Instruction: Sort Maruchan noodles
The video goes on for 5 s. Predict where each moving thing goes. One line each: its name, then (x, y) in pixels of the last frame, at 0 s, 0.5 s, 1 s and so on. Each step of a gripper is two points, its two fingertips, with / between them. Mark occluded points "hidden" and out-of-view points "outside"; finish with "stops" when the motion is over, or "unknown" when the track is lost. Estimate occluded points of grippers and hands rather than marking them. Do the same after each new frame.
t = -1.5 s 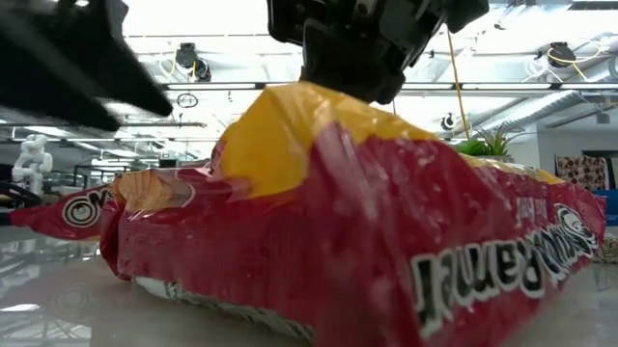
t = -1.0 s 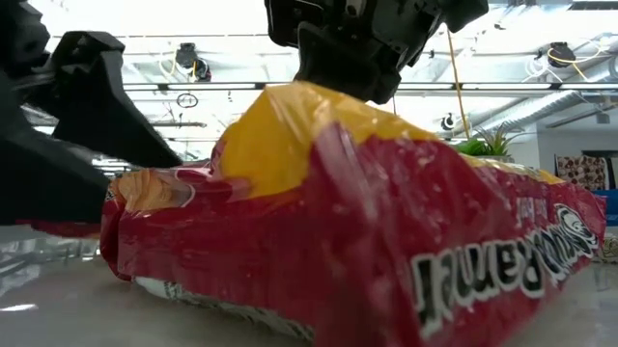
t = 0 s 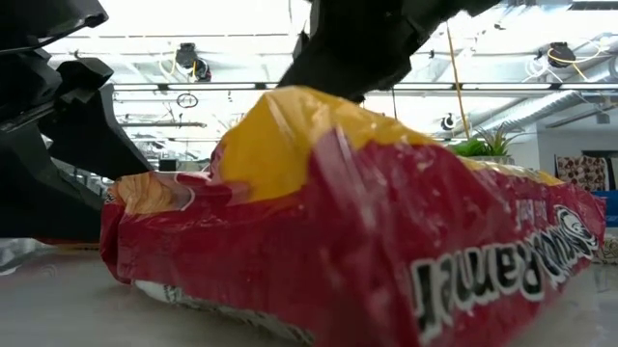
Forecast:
red roast beef ramen packet: (355, 223) (368, 224) (381, 226) (367, 224) (174, 202) (181, 213) stops
red roast beef ramen packet: (154, 212) hidden hidden hidden hidden (217, 166) (218, 143) (222, 131) (207, 113) (157, 73) (50, 19)
robot's left gripper: (162, 192)/(139, 241) (160, 194)/(138, 243) (160, 195)/(138, 243) (162, 195)/(142, 243) (162, 196)/(142, 243) (161, 197)/(139, 245) (159, 166)/(136, 218) (173, 195)/(171, 233) (166, 210)/(165, 221) (125, 112)/(118, 116) outside
robot's right gripper: (269, 119)/(268, 122) (220, 194)/(201, 169) (217, 194)/(204, 168) (246, 159)/(234, 142) (205, 223)/(196, 199) (198, 199)/(198, 198) (199, 80)/(199, 80) (202, 89)/(202, 89) (207, 94)/(207, 94) outside outside

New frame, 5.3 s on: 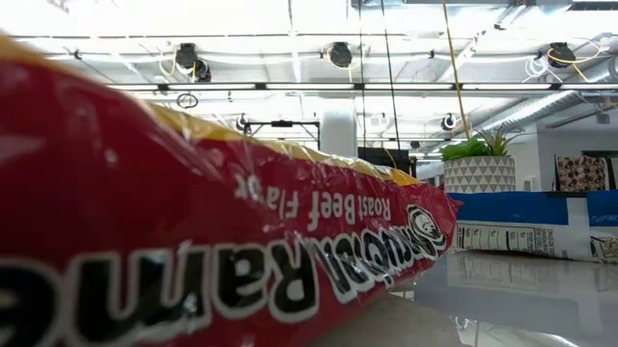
red roast beef ramen packet: (182, 217) (182, 217) (182, 217) (182, 217) (182, 217) (182, 217) (182, 217) (182, 217) (179, 218) (167, 223) (155, 227)
robot's left gripper: outside outside outside outside outside outside (94, 3)/outside outside stops
robot's right gripper: outside outside outside outside outside outside outside (302, 34)/(300, 92) outside/(337, 83) (466, 105)/(385, 161) (411, 248)/(362, 270)

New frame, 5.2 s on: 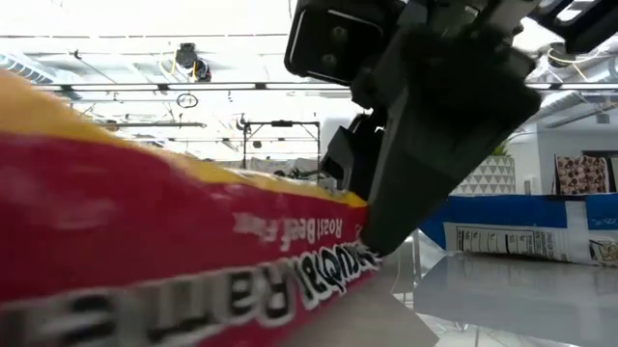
red roast beef ramen packet: (150, 229) (132, 234) (242, 128) (268, 98) (282, 94) (311, 97) (323, 105) (311, 112) (296, 111) (297, 110) (298, 56)
robot's left gripper: outside outside outside outside (263, 12)/outside (276, 51)/(294, 14) (299, 63)/(322, 19) (298, 73)/(320, 34) (300, 78)/(317, 54) (299, 76)/(303, 67) outside
robot's right gripper: (393, 254)/(361, 268) (320, 225)/(320, 225) (295, 14)/(295, 14) outside (306, 15)/(306, 15) (314, 17)/(314, 17) (320, 29)/(320, 29) (320, 35)/(320, 35) (317, 30)/(317, 30) (315, 30)/(315, 30) outside

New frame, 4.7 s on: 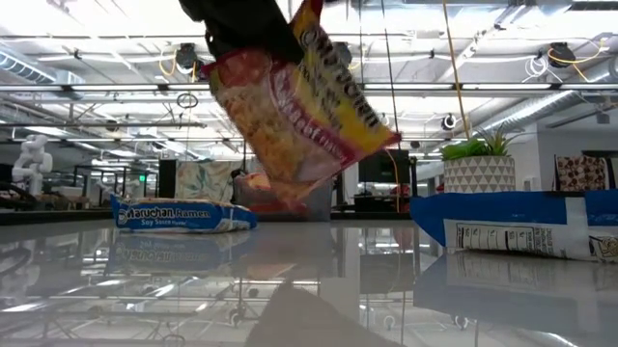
red roast beef ramen packet: (297, 111) (299, 20) hidden hidden hidden hidden hidden hidden hidden hidden (176, 12)
robot's left gripper: (298, 69)/(301, 58) outside outside outside outside outside outside outside outside outside outside
robot's right gripper: (325, 3)/(325, 4) outside outside outside outside outside outside outside outside outside outside

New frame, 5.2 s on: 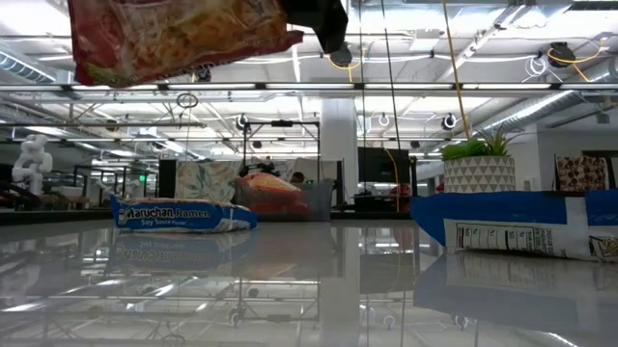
red roast beef ramen packet: (176, 12) (181, 25) (187, 38) (188, 35) (185, 21) (169, 22) (94, 25) (20, 28) hidden hidden hidden
robot's left gripper: outside (180, 8)/outside (175, 13)/outside (199, 29)/outside (194, 36)/outside (182, 26)/(168, 3) (167, 29)/(148, 7) outside outside outside outside
robot's right gripper: outside outside/(225, 21) (218, 10)/(230, 31) (217, 6)/(229, 28) outside/(222, 5) outside/(222, 6) outside outside outside outside outside

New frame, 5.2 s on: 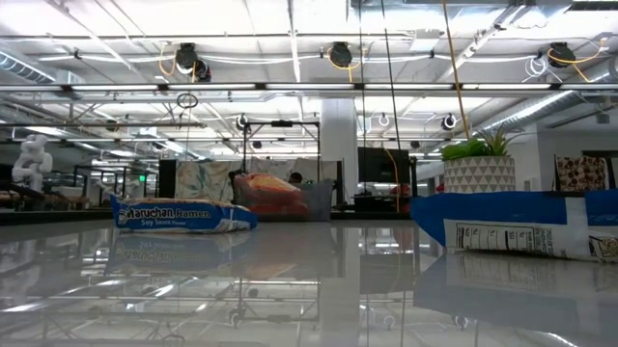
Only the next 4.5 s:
blue soy sauce ramen packet: (529, 226) (529, 226) (529, 226) (529, 226) (529, 226) (528, 224) (526, 223) (512, 221) (499, 219) (499, 219)
robot's left gripper: outside outside outside (66, 62)/(36, 57) (106, 58)/(82, 47) (109, 57)/(85, 47) (110, 57)/(86, 47) (110, 57)/(86, 47) (111, 56)/(87, 47) (125, 46)/(101, 34)
robot's right gripper: outside outside outside outside (499, 101)/(473, 115) (508, 168)/(493, 175) (472, 199)/(466, 209) (479, 204)/(476, 212) (527, 165)/(529, 178) (550, 178)/(531, 190)

